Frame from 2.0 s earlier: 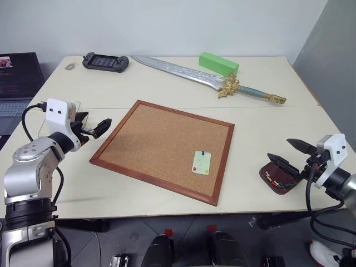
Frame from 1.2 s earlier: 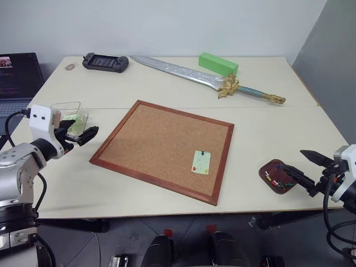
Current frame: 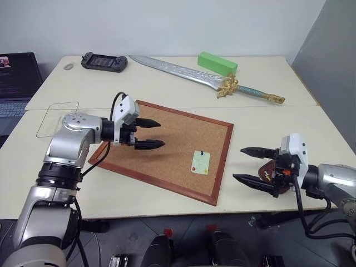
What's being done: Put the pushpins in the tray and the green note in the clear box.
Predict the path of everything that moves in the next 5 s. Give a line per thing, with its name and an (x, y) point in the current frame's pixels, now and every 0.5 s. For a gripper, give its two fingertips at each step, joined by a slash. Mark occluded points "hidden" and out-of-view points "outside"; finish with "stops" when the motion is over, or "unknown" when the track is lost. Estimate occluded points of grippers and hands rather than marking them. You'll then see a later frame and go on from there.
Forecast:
blue pushpin: (202, 153) (202, 153) (202, 153) (204, 152) hidden hidden hidden hidden hidden hidden (280, 169)
left gripper: (161, 125)/(165, 144) (169, 131)/(171, 136) (167, 133)/(168, 135) (169, 140)/(170, 141) stops
right gripper: (233, 175)/(240, 150) (223, 162)/(234, 141) (207, 161)/(219, 141) (192, 159)/(204, 140) (193, 155)/(202, 142) (195, 150)/(200, 143) (197, 146)/(198, 144) (218, 143)/(219, 141) (261, 148)/(263, 146) (279, 165)/(283, 161) (278, 167)/(287, 161)

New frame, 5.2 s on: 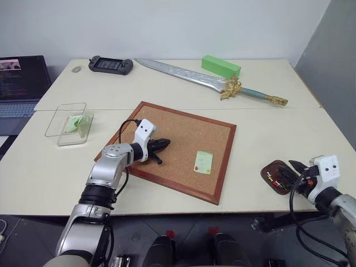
right gripper: (278, 169)/(289, 161) (233, 169)/(240, 159) (201, 176)/(205, 164) (199, 171)/(203, 163) (202, 164)/(203, 162) (213, 154)/(214, 152) (263, 156)/(264, 154) (265, 159)/(269, 156) (268, 162)/(273, 158) (245, 165)/(251, 159) (203, 168)/(208, 158)

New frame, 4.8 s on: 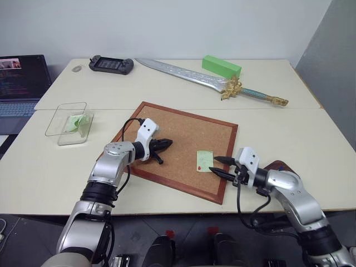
green paper note: (204, 161) (203, 161) (203, 161) (203, 161) (207, 157) (215, 147) (212, 140) (202, 139) (201, 138) (199, 140) (205, 146)
left gripper: (172, 140)/(173, 142) (169, 141)/(170, 142) (169, 141)/(170, 142) (170, 141)/(171, 142) (172, 141)/(173, 143) (178, 137)/(179, 141) (193, 131)/(189, 136) (208, 139)/(201, 144) (206, 138)/(200, 142) (203, 139)/(202, 140) (209, 143)/(209, 145)
right gripper: (209, 167)/(214, 158) (195, 170)/(199, 159) (191, 168)/(194, 161) (192, 166)/(193, 164) (196, 162)/(197, 160) (202, 153)/(203, 151) (200, 151)/(201, 148) (190, 154)/(191, 152) (189, 153)/(190, 151) (189, 155)/(189, 152) (222, 157)/(223, 154)

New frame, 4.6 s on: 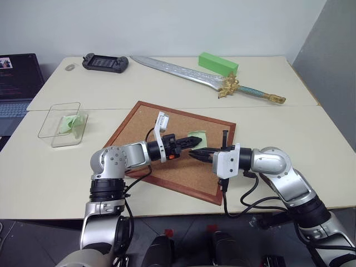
green paper note: (197, 141) (207, 147) (216, 153) (222, 158) (222, 158) (222, 159) hidden hidden hidden (65, 119) (69, 121)
left gripper: (202, 139)/(201, 140) (211, 144)/(210, 146) (220, 150)/(219, 152) (226, 154)/(226, 158) (225, 154)/(225, 158) (212, 150)/(212, 153) (150, 129)/(151, 131) (89, 108)/(90, 109) (58, 108)/(60, 109) (55, 106)/(61, 106) (62, 106)/(85, 104)
right gripper: (189, 154)/(189, 151) (231, 158)/(232, 155) (272, 161)/(274, 159) (283, 164)/(286, 162) (278, 165)/(284, 163) (269, 165)/(277, 160) (237, 160)/(246, 145) (205, 155)/(215, 129) (196, 150)/(207, 122) (197, 149)/(208, 121) (206, 148)/(221, 124)

